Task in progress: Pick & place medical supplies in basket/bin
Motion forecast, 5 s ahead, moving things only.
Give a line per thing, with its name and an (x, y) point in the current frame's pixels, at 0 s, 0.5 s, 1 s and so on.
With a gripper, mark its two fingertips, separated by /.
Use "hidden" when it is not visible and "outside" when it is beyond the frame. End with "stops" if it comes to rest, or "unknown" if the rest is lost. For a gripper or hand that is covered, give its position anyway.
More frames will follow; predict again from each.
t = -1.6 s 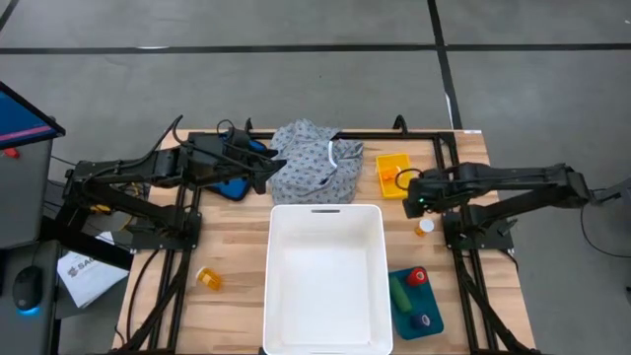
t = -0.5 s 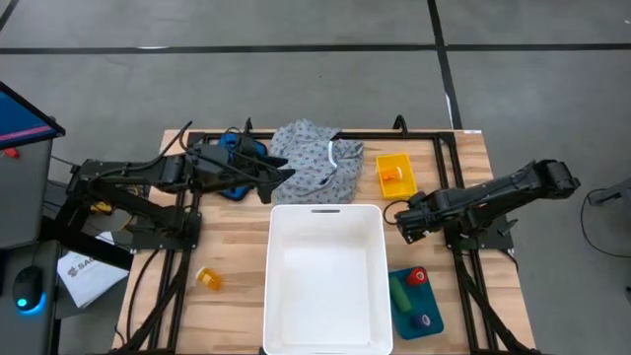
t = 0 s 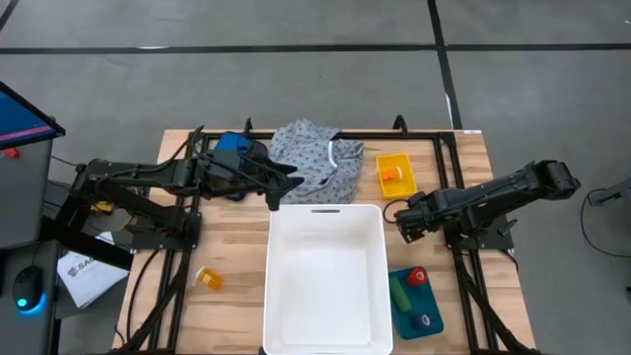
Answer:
small orange pill bottle with white cap: hidden hidden (422, 229) (422, 229) hidden hidden hidden hidden hidden hidden (395, 188)
robot's left gripper: (297, 169)/(304, 179) (297, 169)/(303, 179) (297, 169)/(303, 179) (296, 169)/(303, 179) (297, 169)/(303, 179) (297, 169)/(303, 179) (297, 170)/(303, 180) (297, 173)/(303, 183) (297, 173)/(303, 184) (296, 175)/(302, 185) (250, 217)/(253, 230)
robot's right gripper: (415, 230)/(433, 220) (416, 229)/(433, 220) (417, 232)/(434, 222) (414, 233)/(430, 224) (415, 232)/(428, 225) (410, 230)/(423, 224) (410, 211)/(423, 205) (401, 181)/(415, 180) (397, 178)/(411, 176) (399, 178)/(414, 175) (402, 173)/(417, 173)

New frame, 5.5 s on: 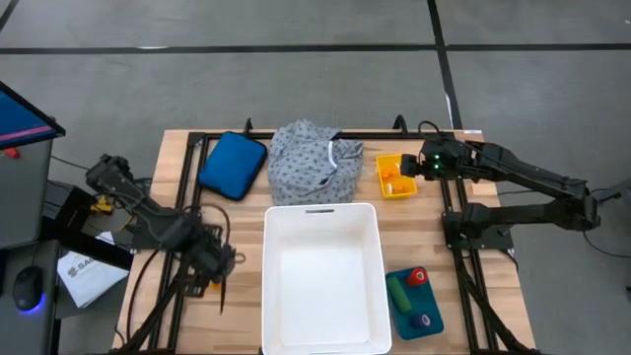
large orange pill bottle with white cap: (209, 279) hidden hidden hidden hidden hidden (240, 236) (250, 209) (267, 165) (294, 142) (322, 151)
robot's left gripper: (212, 260)/(205, 281) (209, 273)/(203, 292) (213, 273)/(205, 291) (213, 274)/(206, 292) (212, 274)/(206, 289) (217, 274)/(214, 286) (235, 252)/(238, 264) (240, 201)/(247, 207) (262, 156)/(269, 161) (295, 134)/(299, 139) (324, 146)/(329, 157)
robot's right gripper: (400, 167)/(413, 169) (399, 167)/(412, 168) (399, 167)/(412, 168) (399, 167)/(412, 168) (399, 167)/(412, 168) (399, 166)/(412, 168) (398, 166)/(410, 167) (397, 166)/(410, 166) (390, 161)/(402, 159) (372, 147)/(380, 139) (367, 136)/(374, 131)

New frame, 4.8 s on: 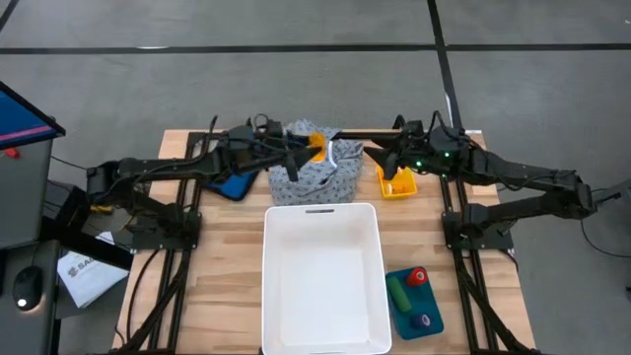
large orange pill bottle with white cap: (317, 147) (330, 158) (340, 158) stops
robot's left gripper: (318, 140)/(321, 148) (332, 151)/(335, 165) (343, 152)/(346, 167) stops
robot's right gripper: (364, 148)/(371, 139) (371, 135)/(377, 137) (365, 148)/(371, 153) (349, 152)/(358, 153) (337, 157)/(353, 155) (337, 157)/(352, 155) stops

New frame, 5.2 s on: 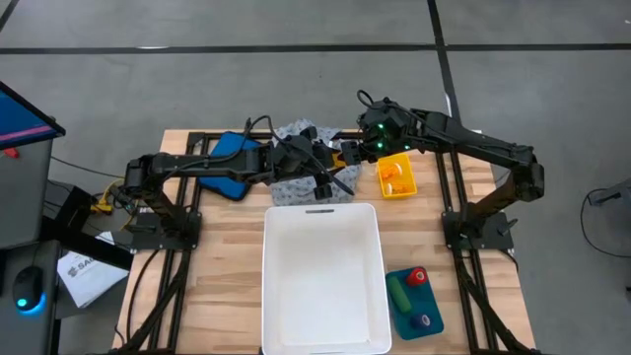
large orange pill bottle with white cap: (339, 160) (345, 168) (351, 176) (367, 193) (374, 195) stops
robot's left gripper: (340, 151)/(343, 165) (340, 149)/(344, 163) (332, 135)/(337, 149) (297, 120)/(304, 135) (285, 139)/(291, 154) (288, 144)/(294, 161) (290, 153)/(294, 171) (292, 150)/(297, 167) (305, 150)/(311, 165) stops
robot's right gripper: (339, 158)/(347, 157) (340, 157)/(348, 155) (347, 153)/(356, 152) (379, 150)/(386, 148) (399, 140)/(406, 139) (405, 161)/(414, 154) (399, 186)/(408, 166) (391, 205)/(390, 184) (374, 202)/(371, 182) stops

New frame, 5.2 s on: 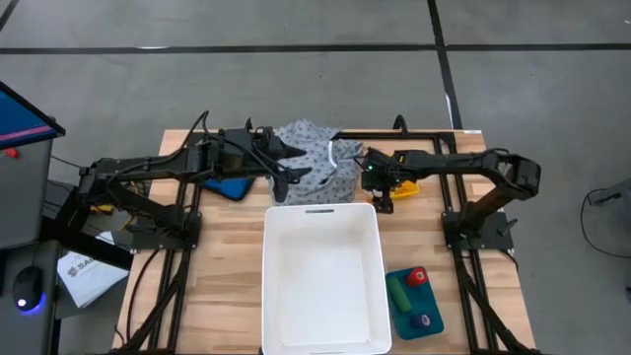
small orange pill bottle with white cap: (400, 187) (400, 187) (400, 187) hidden hidden (413, 185) stops
large orange pill bottle with white cap: (374, 195) (374, 195) (374, 195) hidden hidden hidden hidden hidden hidden (408, 174) (406, 174)
robot's right gripper: (372, 201)/(372, 184) (373, 201)/(373, 186) (372, 199)/(372, 187) (372, 188)/(374, 176) (388, 172)/(394, 161) (403, 169)/(411, 161) (402, 173)/(412, 164) (410, 166)/(423, 157) (421, 166)/(433, 163) (431, 166)/(437, 164) (432, 178)/(437, 176)

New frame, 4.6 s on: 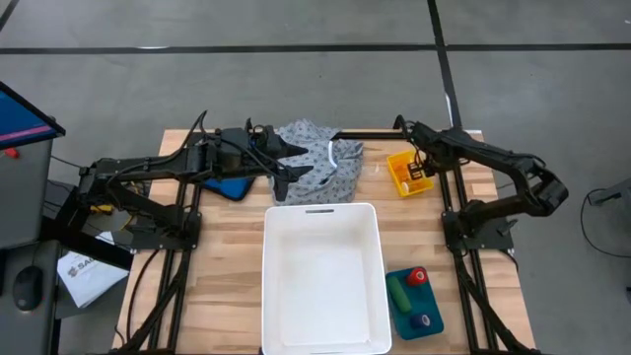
grey patterned hospital gown: (314, 164) (314, 164) (314, 164) (314, 164) (314, 164) (314, 164) (314, 164) (314, 164) (315, 164) (315, 159) (316, 141)
robot's left gripper: (309, 152)/(313, 167) (309, 152)/(313, 167) (309, 152)/(313, 167) (308, 152)/(313, 167) (295, 143)/(304, 157) (282, 134)/(298, 139) (280, 164)/(295, 167) (281, 175)/(295, 180) (288, 182)/(298, 186) (293, 161)/(293, 161) (292, 137)/(292, 137)
robot's right gripper: (432, 169)/(438, 168) (428, 178)/(433, 177) (422, 179)/(427, 178) (422, 171)/(427, 170) (419, 152)/(425, 152) (421, 135)/(433, 137) (418, 141)/(431, 144) (414, 144)/(426, 146) (411, 147)/(422, 150) stops

